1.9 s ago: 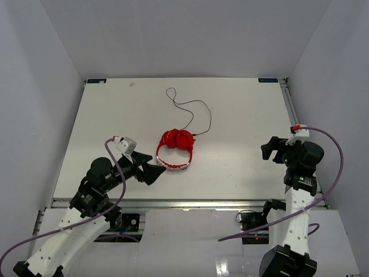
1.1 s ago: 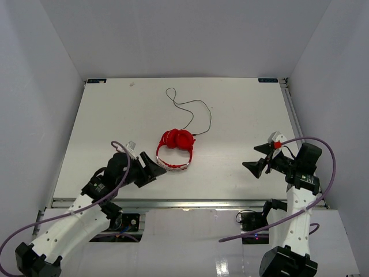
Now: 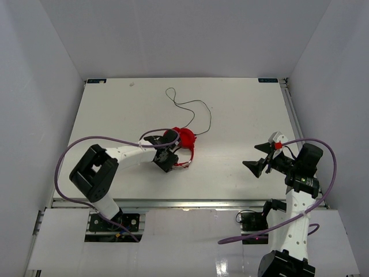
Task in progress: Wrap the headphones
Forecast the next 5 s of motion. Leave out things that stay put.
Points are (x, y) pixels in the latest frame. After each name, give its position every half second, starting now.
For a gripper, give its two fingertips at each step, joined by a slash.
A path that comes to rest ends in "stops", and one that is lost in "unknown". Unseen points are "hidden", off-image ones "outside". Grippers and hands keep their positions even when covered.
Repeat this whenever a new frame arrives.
red headphones: (178, 147) (188, 153) (198, 153) (198, 151) (199, 135) (198, 104) (190, 71) (193, 81) (193, 85) (191, 90) (188, 93)
thin black headphone cable: (189, 110) (193, 115) (210, 134) (218, 140) (223, 143) (224, 144) (221, 139) (222, 143) (223, 145) (223, 148) (222, 149)
robot's left gripper: (170, 169)/(175, 164) (167, 163)/(169, 162) (174, 148)/(176, 148) (171, 148)/(173, 148) (175, 131)/(177, 131) (177, 102)/(178, 102) (168, 77)/(169, 76) (170, 89)/(172, 88) (173, 92)/(175, 91) (167, 90)/(168, 90) (168, 92)/(169, 91)
robot's right gripper: (243, 161)/(254, 146) (243, 162)/(254, 146) (233, 163)/(236, 142) (221, 161)/(220, 140) (217, 166)/(214, 145) (218, 165)/(213, 146) (216, 162)/(214, 153) (216, 150)/(216, 149) (218, 144)/(220, 137) (220, 128)/(234, 119) (214, 144)/(221, 128)

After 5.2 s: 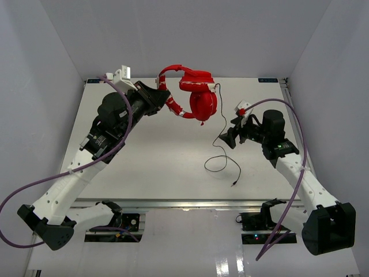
red headphones: (188, 93) (187, 95) (184, 88) (179, 81) (193, 88) (198, 111) (207, 136) (213, 132) (219, 113) (227, 140) (217, 157)
thin black headphone cable: (223, 149) (222, 149) (222, 144) (220, 140) (232, 142) (245, 159) (250, 165) (250, 165) (246, 162) (246, 166) (245, 168)
robot's left gripper: (167, 92)/(169, 91) (166, 93)/(168, 93) (164, 90)/(165, 89) (158, 86)/(159, 85) (170, 97)/(171, 96) (180, 116)/(181, 116) (189, 132)/(190, 132) (184, 129)/(185, 129) (201, 119)/(203, 119) (207, 140)/(208, 140) (199, 146)/(200, 147)
robot's right gripper: (219, 136)/(230, 122) (211, 158)/(212, 139) (206, 159)/(205, 142) (207, 153)/(207, 152) (225, 147)/(225, 146) (238, 162)/(238, 162) (241, 146)/(241, 146) (236, 156)/(236, 155) (222, 157)/(222, 156) (226, 145)/(226, 144) (230, 146)/(230, 146)

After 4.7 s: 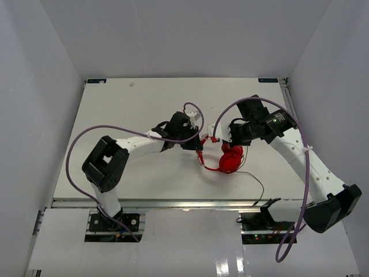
red headphones: (221, 154) (214, 159) (213, 166) (216, 164) (221, 157) (225, 144) (225, 129) (221, 105) (209, 89) (197, 97) (203, 119)
thin black headphone cable: (246, 168) (244, 168) (239, 167) (240, 163) (240, 163) (238, 157) (234, 148) (230, 130) (217, 111) (215, 117) (221, 131)
robot's left gripper: (201, 148)/(202, 148) (196, 147)/(197, 148) (194, 152)/(195, 153) (197, 155)/(198, 156) (203, 147)/(204, 147) (206, 139)/(207, 139) (205, 120)/(206, 120) (199, 104)/(201, 104) (186, 92)/(187, 91) (169, 101)/(170, 100) (178, 129)/(179, 129)
robot's right gripper: (230, 142)/(230, 141) (232, 148)/(232, 148) (234, 142)/(234, 142) (236, 129)/(237, 129) (228, 136)/(228, 136) (221, 142)/(221, 136) (219, 155)/(219, 145) (213, 164)/(212, 150) (212, 166)/(212, 163) (220, 149)/(220, 148) (228, 147)/(228, 147)

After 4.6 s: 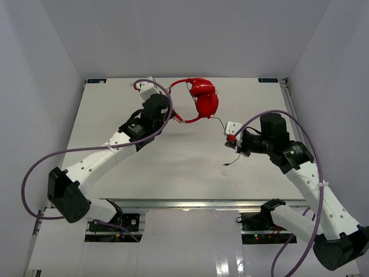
red headphones: (194, 100) (205, 124) (215, 148) (224, 168) (226, 156) (228, 142) (224, 131) (219, 122) (214, 119) (209, 119) (201, 119)
thin black headphone cable: (215, 119) (222, 134) (229, 149) (235, 162) (234, 155) (234, 144) (229, 132) (224, 123) (218, 119) (214, 120) (212, 119)
robot's left gripper: (168, 106)/(170, 105) (182, 129)/(184, 129) (196, 151)/(197, 151) (203, 154)/(204, 155) (199, 147)/(200, 148) (205, 125)/(207, 126) (198, 116)/(200, 116) (189, 110)/(191, 110) (185, 111)/(187, 111) (182, 113)/(184, 113) (175, 121)/(177, 120)
robot's right gripper: (225, 145)/(225, 144) (229, 149)/(229, 148) (237, 134)/(237, 134) (229, 138)/(230, 137) (224, 142)/(225, 139) (215, 141)/(215, 134) (214, 145)/(214, 140) (215, 148)/(215, 144) (216, 150)/(217, 144) (218, 149)/(219, 148) (221, 149)/(222, 148)

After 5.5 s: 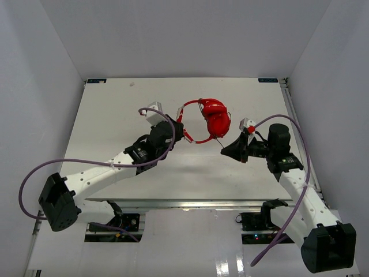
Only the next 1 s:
red headphones: (205, 121) (199, 138) (197, 143)
thin black headphone cable: (215, 123) (207, 140) (204, 145)
robot's left gripper: (179, 124)/(181, 124) (175, 141)/(176, 140) (174, 147)/(176, 146)
robot's right gripper: (221, 151)/(221, 150) (215, 162)/(215, 161) (212, 163)/(213, 159)

